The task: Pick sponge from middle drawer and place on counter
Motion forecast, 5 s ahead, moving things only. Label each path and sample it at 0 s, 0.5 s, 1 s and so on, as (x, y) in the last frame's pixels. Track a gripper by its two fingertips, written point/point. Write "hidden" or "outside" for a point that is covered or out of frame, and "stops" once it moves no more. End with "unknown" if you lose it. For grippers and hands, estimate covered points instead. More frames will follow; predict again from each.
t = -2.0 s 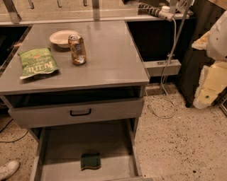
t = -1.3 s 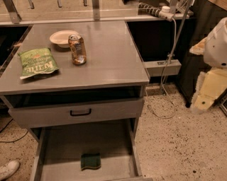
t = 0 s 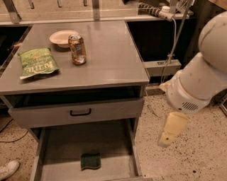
robot gripper: (160, 87)/(162, 145) (148, 98)/(149, 153) (136, 109)/(137, 160) (127, 118)/(128, 166) (123, 122)/(123, 168) (120, 127)/(119, 170) (114, 135)/(109, 177) (111, 135)/(103, 174) (108, 135)/(97, 172) (104, 135)/(94, 171) (101, 135)/(91, 170)

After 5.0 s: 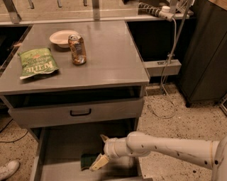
green and yellow sponge: (91, 162) (91, 162) (91, 162) (91, 162) (91, 162) (91, 162) (91, 162) (91, 160) (91, 160) (90, 159) (90, 157)
robot gripper: (101, 135)/(91, 170) (100, 136)/(90, 170) (99, 138)/(89, 171) (100, 140)/(89, 173) (100, 142)/(88, 175) (99, 145)/(88, 173) (95, 150)/(88, 167) (94, 151)/(88, 165) (93, 153)/(88, 165) (92, 151)/(87, 164) (93, 149)/(87, 162)

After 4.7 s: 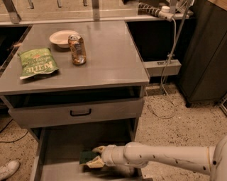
green and yellow sponge: (90, 158) (90, 156) (90, 153) (92, 151) (95, 143) (97, 135) (98, 130) (102, 119) (107, 104) (111, 95) (112, 83)
robot gripper: (92, 151)/(86, 163) (93, 148)/(87, 161) (94, 146)/(87, 159) (95, 143)/(88, 157) (99, 134)/(91, 149) (101, 126)/(93, 141) (103, 121)/(93, 136) (107, 110)/(97, 125) (113, 95)/(102, 112) (117, 85)/(105, 102) (118, 75)/(106, 90)

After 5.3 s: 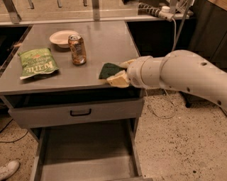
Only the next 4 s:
green and yellow sponge: (113, 74) (111, 71) (106, 65) (104, 63) (102, 64) (100, 66) (101, 68) (101, 68) (102, 66)
robot gripper: (119, 65)/(107, 80) (117, 63)/(105, 76) (113, 58)/(100, 70) (111, 55)/(99, 66) (109, 56)/(97, 67) (107, 58)/(96, 68) stops

